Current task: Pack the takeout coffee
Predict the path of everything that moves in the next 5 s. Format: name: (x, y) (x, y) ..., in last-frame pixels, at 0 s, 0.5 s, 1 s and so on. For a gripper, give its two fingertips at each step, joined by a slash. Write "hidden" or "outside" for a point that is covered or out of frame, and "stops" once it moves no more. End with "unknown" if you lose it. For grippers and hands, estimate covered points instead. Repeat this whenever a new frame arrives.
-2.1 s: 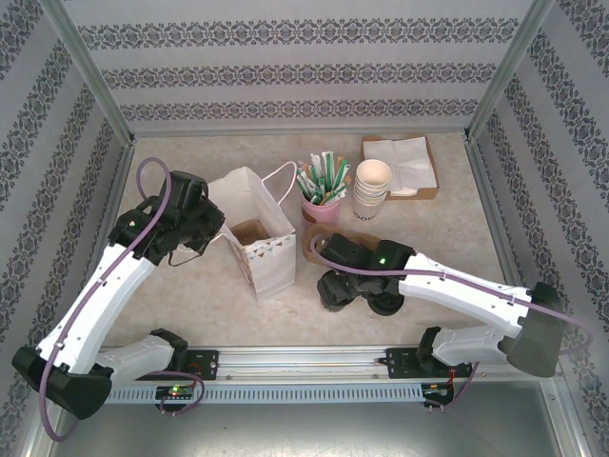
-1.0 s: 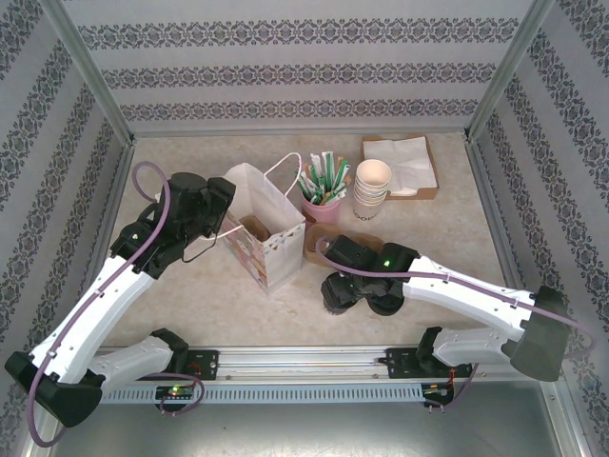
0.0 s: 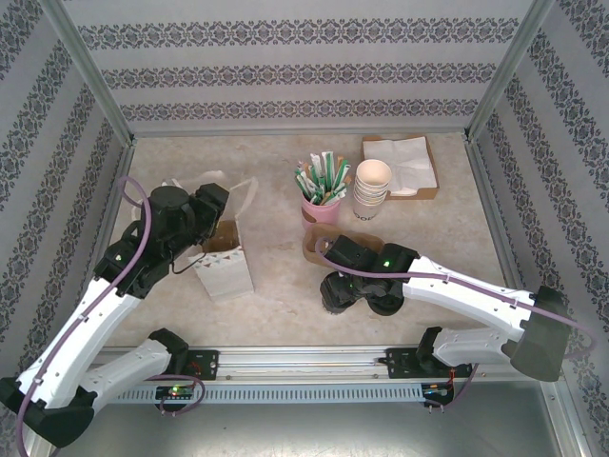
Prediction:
white paper bag: (215, 238) (215, 237) (215, 237) (215, 237) (220, 238) (227, 239) (235, 240) (239, 240) (240, 239) (240, 239) (260, 238)
coffee cup with black lid: (337, 293) (337, 293) (337, 294) (337, 296) (339, 296) (342, 296) (346, 296) stops
robot's left gripper: (221, 208)/(227, 193) (185, 139)/(208, 134) (190, 167)/(218, 185) (186, 174)/(205, 187) (208, 184)/(208, 184) (224, 191)/(224, 191) (227, 182)/(227, 182) (205, 150)/(233, 143) (149, 206)/(186, 195) (198, 253)/(216, 239) (245, 266)/(260, 254)
robot's right gripper: (330, 293)/(351, 284) (330, 293)/(351, 284) (330, 297)/(350, 285) (330, 298)/(350, 286) (331, 298)/(351, 286) (336, 298)/(357, 286) (341, 297)/(361, 286) stops

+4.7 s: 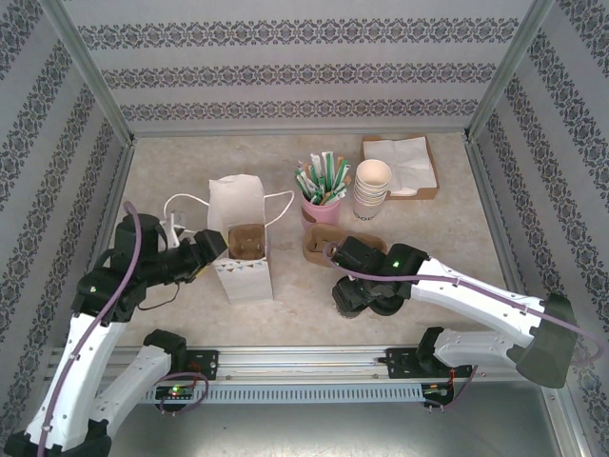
white paper bag: (241, 239) (272, 237) (284, 236) (282, 237) (282, 237) (282, 237) (282, 237) (283, 243) (286, 253) (288, 260) (287, 260)
coffee cup with black lid: (349, 297) (349, 293) (351, 282) (357, 266) (364, 240) (350, 216) (311, 215) (292, 223) (289, 232) (289, 245) (296, 264)
robot's left gripper: (213, 258)/(229, 244) (257, 267)/(272, 255) (241, 257)/(264, 246) (192, 228)/(226, 224) (184, 174)/(222, 164) (216, 170)/(238, 157) (239, 205)/(255, 193) (243, 219)/(258, 207) (239, 227)/(255, 216) (230, 228)/(249, 218) (200, 214)/(227, 202)
robot's right gripper: (343, 298)/(364, 287) (342, 296)/(363, 285) (344, 292)/(366, 281) (350, 272)/(373, 262) (366, 244)/(391, 232) (354, 221)/(379, 206) (306, 223)/(330, 204) (276, 224)/(299, 206) (275, 233)/(299, 217) (278, 243)/(301, 228) (284, 260)/(307, 245)

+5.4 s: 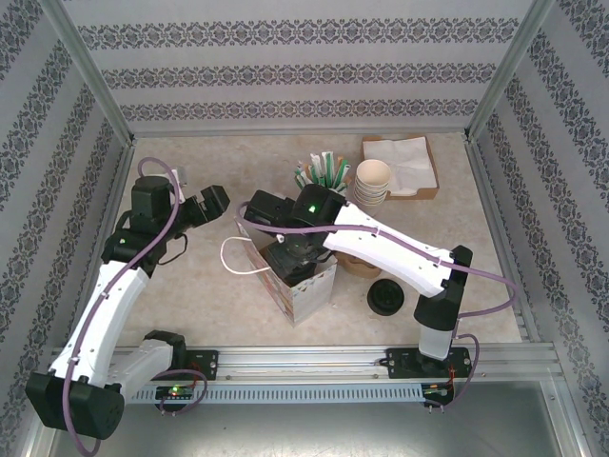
robot's right gripper: (285, 266)/(307, 251) (282, 272)/(304, 258) (283, 275)/(305, 262) (283, 277)/(305, 265) (285, 277)/(308, 266) (285, 283)/(307, 271) (286, 284)/(307, 273) (287, 287)/(308, 276) stops

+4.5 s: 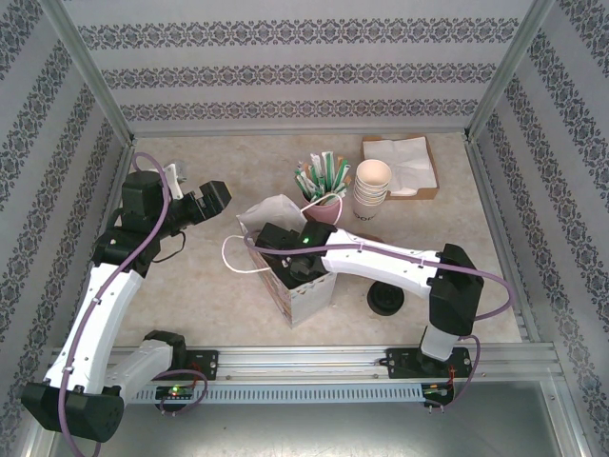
robot's left gripper: (203, 202)/(228, 191) (203, 202)/(228, 191) (204, 202)/(228, 190) (209, 202)/(234, 191) (217, 199)/(242, 190) (225, 202)/(254, 201) (223, 204)/(253, 204) stops

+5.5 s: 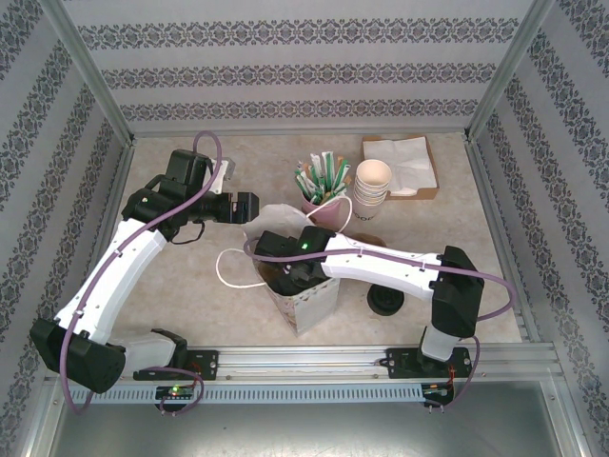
robot's left gripper: (226, 204)/(256, 207) (227, 205)/(257, 208) (228, 206)/(258, 208) (228, 204)/(259, 206) (229, 202)/(259, 205) (231, 201)/(261, 204) (231, 199)/(262, 203) (231, 197)/(263, 200) (231, 188)/(264, 191) (210, 178)/(246, 180) (207, 192)/(242, 193)
robot's right gripper: (287, 297)/(316, 280) (286, 296)/(316, 279) (286, 281)/(315, 266) (294, 281)/(315, 270) (294, 282)/(315, 271) (295, 282)/(314, 272) (295, 275)/(316, 264) (302, 259)/(324, 248) (353, 205)/(377, 199) (354, 171)/(368, 171) (327, 163)/(337, 161)

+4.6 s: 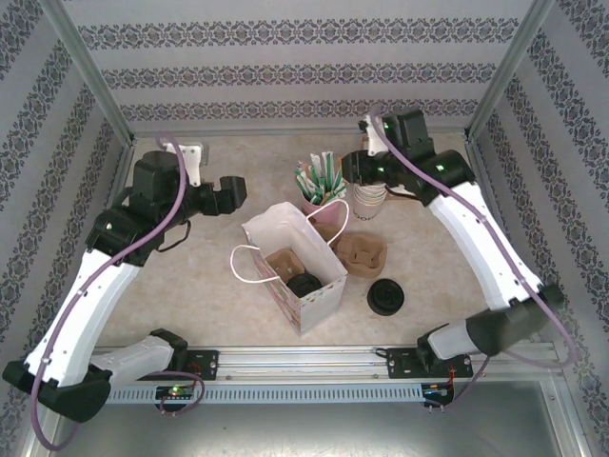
robot's left gripper: (206, 182)/(242, 183) (209, 192)/(243, 193) (213, 193)/(247, 194) stops
robot's right gripper: (345, 167)/(357, 165) (326, 166)/(336, 164) (317, 181)/(328, 178) (316, 180)/(327, 177) (316, 176)/(327, 173) (314, 172)/(325, 170) (320, 174)/(331, 171) (321, 177)/(332, 172) (317, 184)/(328, 178) (318, 180)/(325, 176) (326, 169)/(327, 169)

